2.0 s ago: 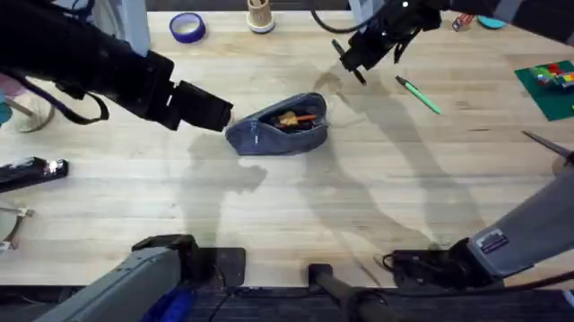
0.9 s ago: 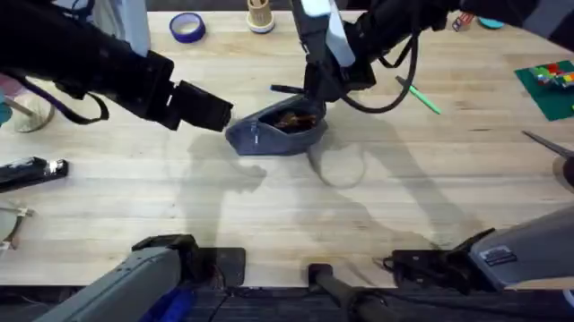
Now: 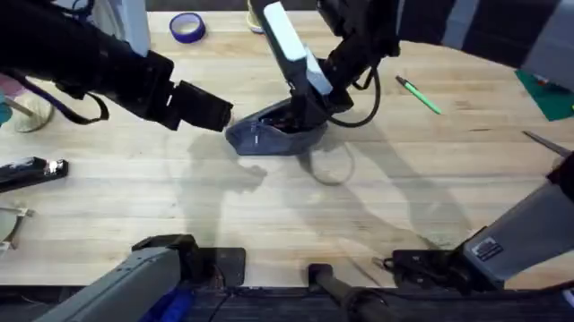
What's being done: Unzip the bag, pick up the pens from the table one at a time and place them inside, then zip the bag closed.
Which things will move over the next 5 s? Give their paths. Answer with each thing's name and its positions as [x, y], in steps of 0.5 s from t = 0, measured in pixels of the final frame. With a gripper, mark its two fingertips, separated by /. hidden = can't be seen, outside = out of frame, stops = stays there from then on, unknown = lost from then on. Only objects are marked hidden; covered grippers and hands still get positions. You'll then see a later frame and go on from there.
robot's right gripper: [293, 121]/[293, 121] [287, 123]/[287, 123] [296, 141]/[278, 105] [294, 140]/[279, 104] [296, 85]/[301, 44] [341, 43]/[368, 25] [389, 56]/[425, 39] [405, 79]/[442, 65] [406, 95]/[441, 85] [401, 105]/[434, 95] [409, 102]/[424, 98]

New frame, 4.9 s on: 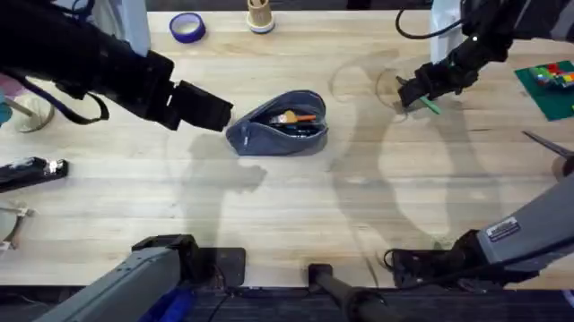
green pen: [418, 95] [418, 96] [416, 89] [380, 63] [338, 48] [299, 74] [288, 107] [283, 124] [285, 137] stops
robot's right gripper: [407, 103]/[426, 97] [417, 97]/[418, 97] [415, 91]/[415, 91] [381, 67]/[382, 66] [342, 54]/[342, 54] [305, 78]/[305, 78] [298, 111]/[298, 111] [294, 126]/[294, 126] [291, 143]/[281, 115] [293, 146]/[280, 110] [296, 118]/[293, 75]

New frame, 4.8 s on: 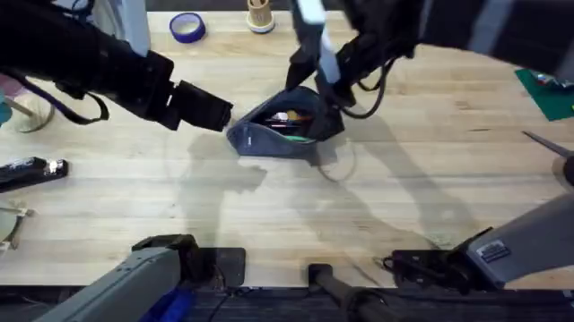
robot's left gripper: [180, 92]/[224, 113] [180, 88]/[224, 109] [184, 80]/[221, 114] [193, 60]/[219, 109] [196, 70]/[209, 120] [210, 79]/[211, 123] [214, 86]/[213, 124] [210, 98]/[217, 134] [220, 105]/[230, 141] [222, 108]/[234, 144] [224, 110]/[235, 145]
robot's right gripper: [295, 131]/[287, 92] [298, 104]/[304, 61] [300, 99]/[316, 61] [300, 98]/[316, 61] [300, 98]/[316, 61] [300, 98]/[316, 61] [300, 98]/[316, 61] [300, 98]/[316, 61] [300, 98]/[316, 61] [298, 97]/[318, 63] [295, 92]/[321, 68]

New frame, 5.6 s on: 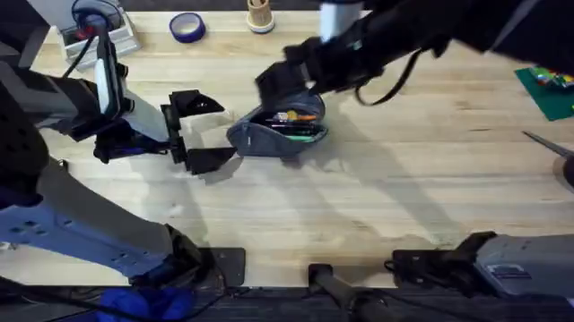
robot's right gripper: [267, 99]/[308, 91] [239, 118]/[293, 114] [226, 128]/[285, 128] [223, 130]/[283, 132] [223, 136]/[281, 140] [220, 144]/[273, 147] [225, 137]/[272, 143] [225, 133]/[270, 139] [225, 133]/[267, 137] [234, 131]/[264, 133] [244, 131]/[262, 132]

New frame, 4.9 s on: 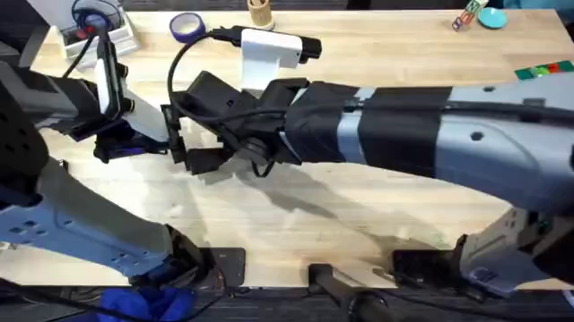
robot's left gripper: [224, 110]/[235, 144] [224, 110]/[235, 144] [224, 110]/[235, 144] [224, 110]/[235, 144] [224, 110]/[235, 144] [224, 110]/[235, 144] [224, 110]/[235, 144] [224, 110]/[235, 144] [223, 108]/[235, 143] [227, 107]/[238, 143] [240, 105]/[248, 141]
robot's right gripper: [241, 131]/[262, 132] [248, 131]/[260, 132] [250, 130]/[257, 131] [253, 131]/[253, 131] [249, 124]/[249, 124] [245, 113]/[245, 113] [244, 110]/[244, 110] [243, 109]/[243, 109] stops

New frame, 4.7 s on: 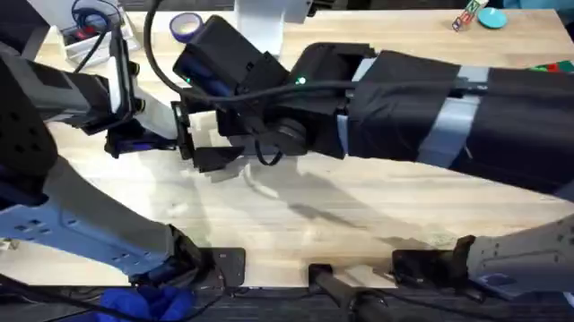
robot's left gripper: [233, 108]/[243, 144] [247, 107]/[254, 140] [250, 116]/[253, 131] [252, 124]/[252, 124] stops
robot's right gripper: [241, 108]/[241, 108] [240, 107]/[241, 107] [240, 107]/[241, 107] [241, 108]/[241, 108] [258, 111]/[258, 111] [276, 108]/[277, 108] [301, 100]/[301, 100] [321, 92]/[321, 92] [330, 67]/[336, 68] [294, 76]/[342, 84] [270, 92]/[317, 110]

